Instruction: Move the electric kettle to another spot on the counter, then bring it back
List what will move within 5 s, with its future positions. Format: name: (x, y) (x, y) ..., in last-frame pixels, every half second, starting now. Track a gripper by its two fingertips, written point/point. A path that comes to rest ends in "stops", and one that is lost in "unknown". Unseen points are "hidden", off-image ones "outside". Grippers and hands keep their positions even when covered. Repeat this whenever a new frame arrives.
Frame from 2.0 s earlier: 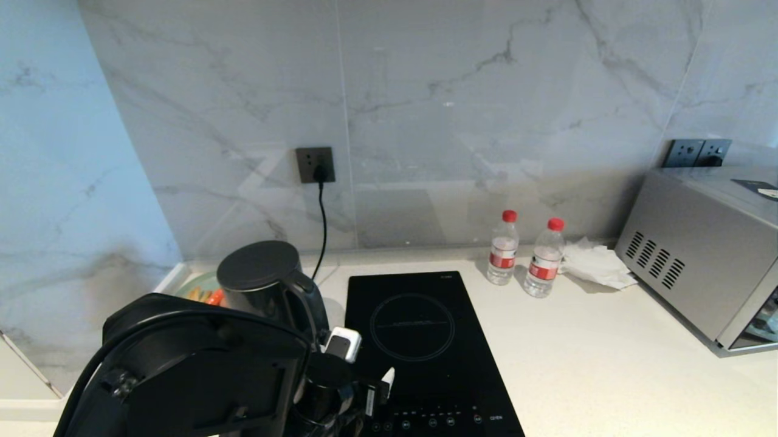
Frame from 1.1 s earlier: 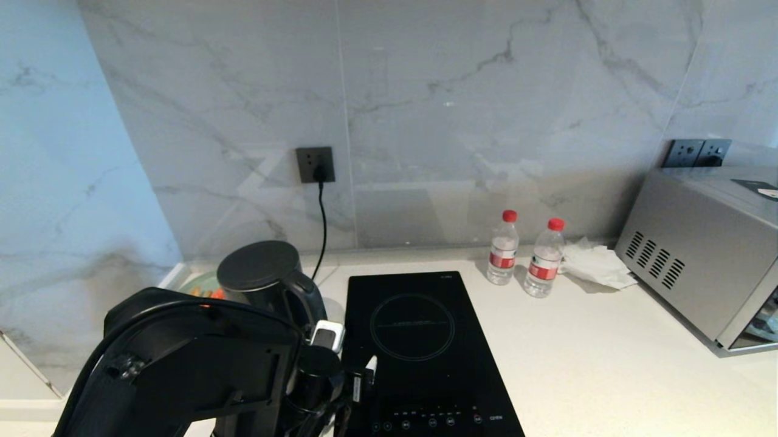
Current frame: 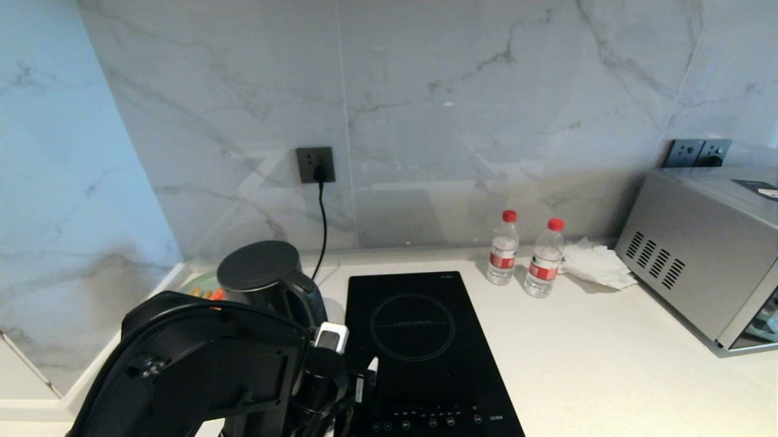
robot's left gripper: (329, 343)/(379, 350) (328, 345)/(377, 354) (327, 345)/(377, 354) (325, 344)/(376, 351) (325, 343)/(375, 350) (322, 344)/(371, 351) (322, 345)/(372, 352) (333, 353)/(384, 364) (333, 364)/(384, 380) (334, 358)/(383, 375) (322, 361)/(371, 378)

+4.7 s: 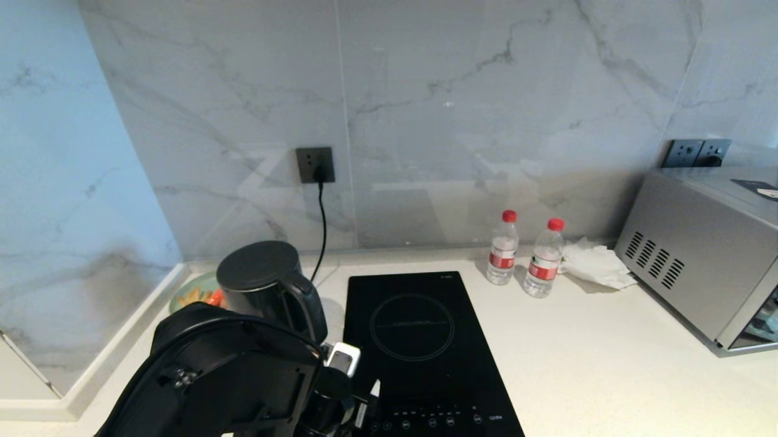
robot's left gripper: (330, 359)/(378, 377) (319, 363)/(367, 381) (319, 362)/(368, 379) (322, 375)/(371, 398) (334, 374)/(385, 401) (312, 357)/(366, 375) (290, 336)/(345, 345) (284, 333)/(341, 343) (291, 321)/(348, 331) (296, 314)/(354, 324) (304, 310)/(362, 320)

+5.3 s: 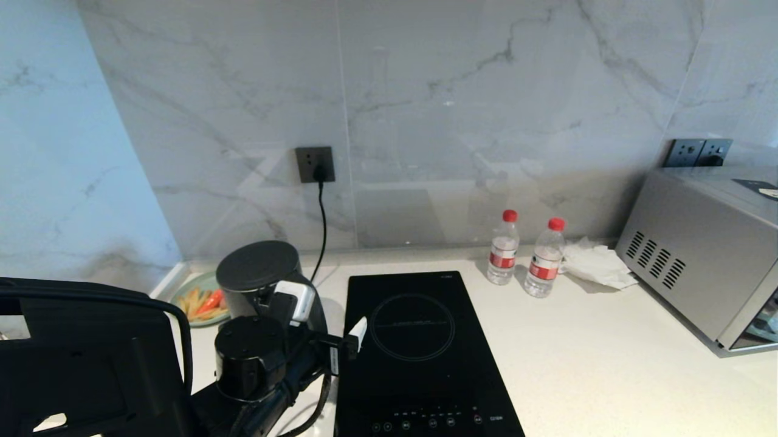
robot's left gripper: (309, 304)/(367, 313) (320, 295)/(376, 304) (321, 286)/(375, 292) (312, 278)/(366, 282) (308, 278)/(362, 281) (308, 279)/(362, 282) (307, 282)/(361, 286) (308, 278)/(362, 282) (312, 279)/(357, 281) (328, 282)/(341, 282) (329, 278)/(341, 279)

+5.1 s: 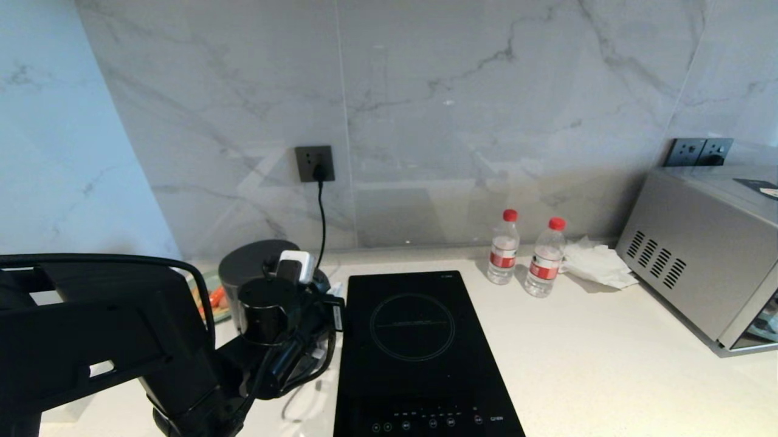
black electric kettle: (275, 310) (276, 298) (256, 299) (229, 307) (199, 318) (171, 334) (148, 348) (131, 352) (118, 357) (105, 365) (91, 371)
robot's left gripper: (329, 275)/(341, 276) (331, 255)/(344, 255) (313, 245)/(326, 245) (279, 248)/(292, 247) (255, 259)/(268, 259) (229, 271)/(242, 270) (201, 286)/(214, 285) (179, 298)/(192, 296) (163, 311)/(176, 309) (146, 316)/(159, 313) (123, 312)/(137, 309)

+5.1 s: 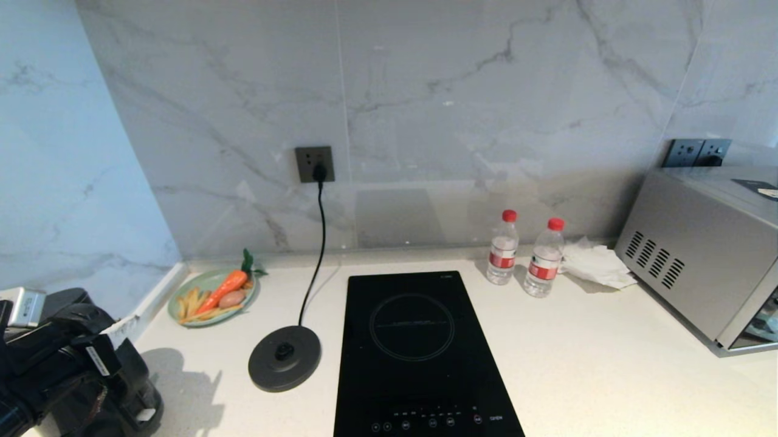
black electric kettle: (89, 371) (85, 372) (85, 372) (87, 371) (89, 370) (82, 370) (66, 379) (58, 384) (64, 377) (72, 373) (71, 376)
robot's left gripper: (119, 313)/(133, 310) (99, 317)/(113, 314) (118, 310)/(132, 307) (120, 308)/(134, 306) (114, 309)/(128, 307) (79, 325)/(92, 321) (57, 341)/(70, 337) (62, 349)/(75, 345) (82, 346)/(95, 342) (94, 324)/(105, 321) (91, 322)/(102, 319)

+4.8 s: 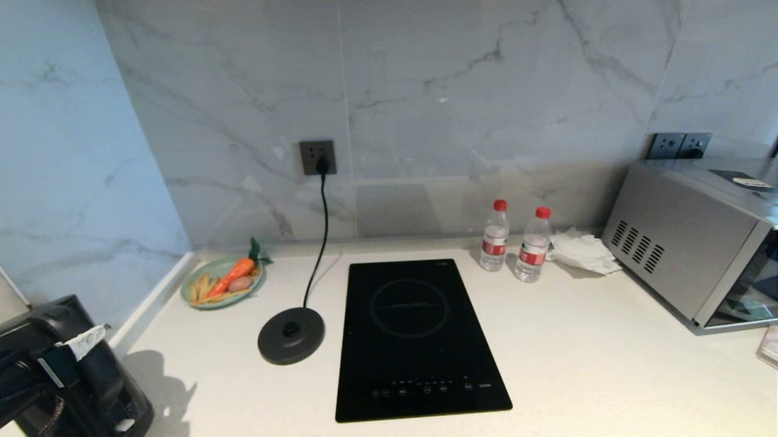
black electric kettle: (73, 376) (68, 376) (47, 387) (46, 386) (34, 389) (25, 391) (24, 392) (25, 391) (24, 392) (22, 395) (20, 401)
robot's left gripper: (91, 322)/(102, 319) (94, 334)/(104, 331) (86, 377)/(96, 375) (88, 382)/(98, 380) (67, 385)/(79, 382) (44, 390)/(57, 387) (44, 389)/(57, 386) (43, 385)/(55, 382) (30, 387)/(73, 377) (6, 398)/(61, 383) (1, 406)/(60, 388)

